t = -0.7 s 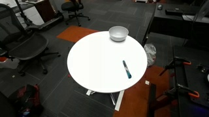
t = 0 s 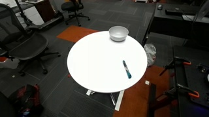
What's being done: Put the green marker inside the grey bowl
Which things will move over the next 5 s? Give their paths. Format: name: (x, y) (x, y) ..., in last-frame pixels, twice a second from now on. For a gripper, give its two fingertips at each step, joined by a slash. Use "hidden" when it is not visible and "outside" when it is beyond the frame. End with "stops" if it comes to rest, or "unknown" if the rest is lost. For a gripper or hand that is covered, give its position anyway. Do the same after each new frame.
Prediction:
gripper: outside (186, 8)/(180, 19) (182, 27)/(168, 38) (169, 44)/(151, 52) (159, 55)/(141, 60) (150, 60)/(133, 63) (142, 59)/(127, 61) (138, 59)/(125, 61) (135, 58)/(122, 59) (134, 60)/(121, 62) (133, 63)/(120, 65)

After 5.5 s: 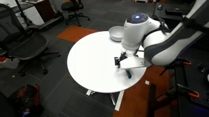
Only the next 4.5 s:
green marker: (127, 69) (126, 64) (124, 58) (124, 51) (125, 37) (125, 28) (123, 29) (119, 32) (117, 34) (117, 34)
gripper: (130, 65)/(119, 67) (123, 66)/(120, 66) (122, 63)/(120, 63) (124, 47)/(122, 47) (126, 29)/(124, 29) (124, 25)/(122, 25) (123, 27)/(121, 27) (122, 26)/(118, 26) (124, 24)/(114, 24) (127, 14)/(117, 14)

